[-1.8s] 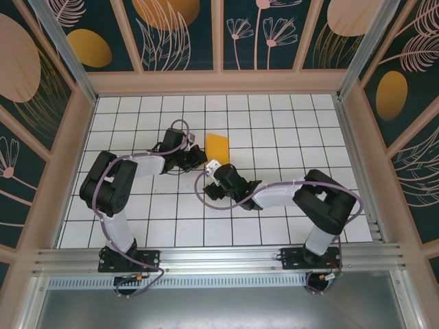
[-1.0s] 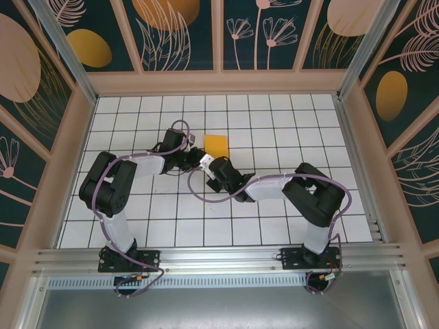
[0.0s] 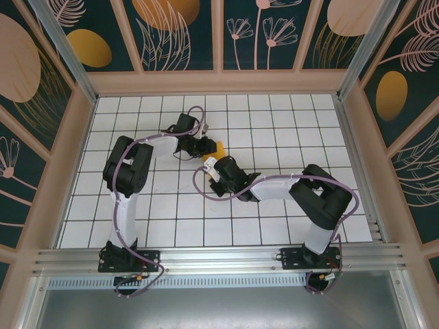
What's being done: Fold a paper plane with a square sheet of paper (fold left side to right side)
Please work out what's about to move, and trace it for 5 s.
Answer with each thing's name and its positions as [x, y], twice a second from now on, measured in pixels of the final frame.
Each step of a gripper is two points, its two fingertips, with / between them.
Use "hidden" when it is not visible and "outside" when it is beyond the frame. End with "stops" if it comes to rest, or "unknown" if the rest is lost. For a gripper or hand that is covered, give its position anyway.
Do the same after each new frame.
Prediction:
robot's right gripper: [213, 178]/[213, 178] [215, 170]/[215, 169] [219, 168]/[220, 168] stops

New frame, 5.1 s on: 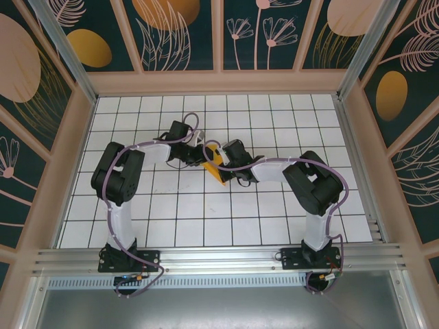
robot's right gripper: [221, 170]/[222, 170] [222, 170]/[222, 169] [219, 162]/[225, 160] [209, 176]/[214, 175] [212, 180]/[217, 179] [215, 182]/[219, 181] [215, 183]/[219, 183] [221, 190]/[224, 189] [219, 176]/[221, 175] [222, 182]/[223, 182] [222, 182]/[223, 182]

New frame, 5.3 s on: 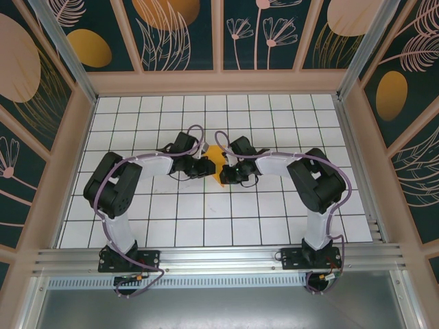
robot's left gripper: [213, 173]/[216, 172] [215, 176]/[217, 175] [214, 173]/[216, 172] [209, 167]/[211, 166] [199, 155]/[201, 154] [185, 152]/[193, 149] [192, 168]/[201, 162] [198, 169]/[207, 163] [204, 165]/[211, 161] [208, 163]/[211, 161] [210, 160]/[211, 160]
robot's right gripper: [222, 182]/[223, 182] [222, 182]/[223, 182] [222, 182]/[223, 182] [222, 182]/[223, 182] [222, 182]/[223, 182] [224, 177]/[229, 176] [223, 168]/[233, 167] [226, 168]/[231, 168] [227, 168]/[231, 168] [228, 168]/[232, 167] [223, 168]/[233, 165]

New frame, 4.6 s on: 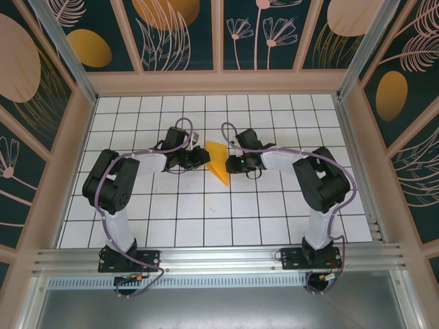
robot's left gripper: [209, 161]/[211, 160] [210, 160]/[211, 159] [210, 159]/[211, 159] [210, 158]/[212, 157] [206, 156]/[213, 152] [199, 156]/[206, 153] [210, 160]/[215, 157] [212, 162]/[219, 159] stops
robot's right gripper: [229, 168]/[234, 167] [219, 171]/[229, 168] [217, 176]/[227, 172] [219, 176]/[225, 173] [221, 175]/[223, 175] [223, 176]/[225, 176] [223, 175]/[225, 175] [223, 175]/[225, 175] [222, 175]/[225, 175] [227, 162]/[233, 163] [223, 157]/[228, 159]

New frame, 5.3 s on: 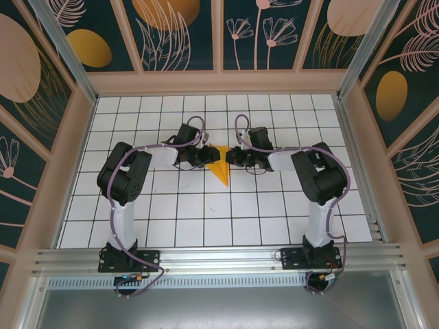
robot's right gripper: [225, 158]/[225, 158] [227, 160]/[227, 160] [227, 161]/[228, 161] [227, 162]/[227, 162] [227, 162]/[227, 162] [227, 162]/[227, 162] [226, 161]/[227, 161] [227, 152]/[232, 153] [214, 170]/[219, 170] [217, 174]/[222, 174] [219, 177]/[223, 177]

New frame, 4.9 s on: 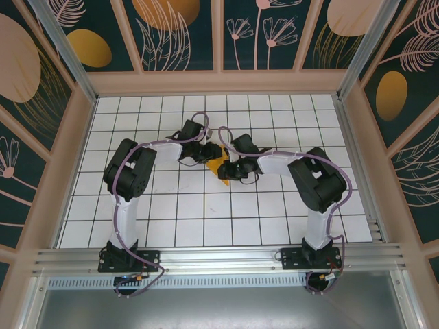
robot's left gripper: [217, 158]/[222, 156] [217, 158]/[222, 156] [217, 158]/[222, 156] [218, 159]/[223, 157] [218, 159]/[223, 157] [218, 159]/[223, 157] [217, 157]/[223, 155] [216, 149]/[222, 146] [199, 139]/[205, 136] [220, 163]/[225, 162] [223, 170]/[228, 167]
robot's right gripper: [219, 176]/[223, 177] [220, 179]/[223, 179] [222, 181]/[225, 181] [225, 185]/[227, 184] [229, 190]/[232, 190] [223, 180]/[226, 180] [226, 182]/[228, 182] stops

